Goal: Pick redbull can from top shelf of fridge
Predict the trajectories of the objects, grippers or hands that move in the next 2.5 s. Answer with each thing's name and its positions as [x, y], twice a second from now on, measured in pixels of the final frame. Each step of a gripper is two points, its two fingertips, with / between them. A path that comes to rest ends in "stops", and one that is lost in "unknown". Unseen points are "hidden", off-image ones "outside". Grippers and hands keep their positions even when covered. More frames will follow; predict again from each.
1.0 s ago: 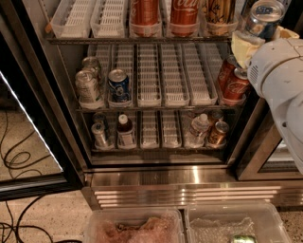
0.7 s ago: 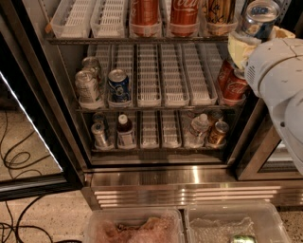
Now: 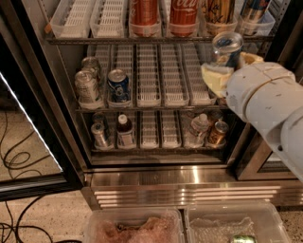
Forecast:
Red Bull can: [225, 57] [210, 70] [195, 84] [177, 118] [164, 149] [155, 159]
robot gripper: [205, 67]/[241, 55] [193, 80]/[226, 66] [181, 94]/[211, 77] [164, 127]/[191, 111] [152, 158]/[177, 142] [143, 168]/[168, 152]

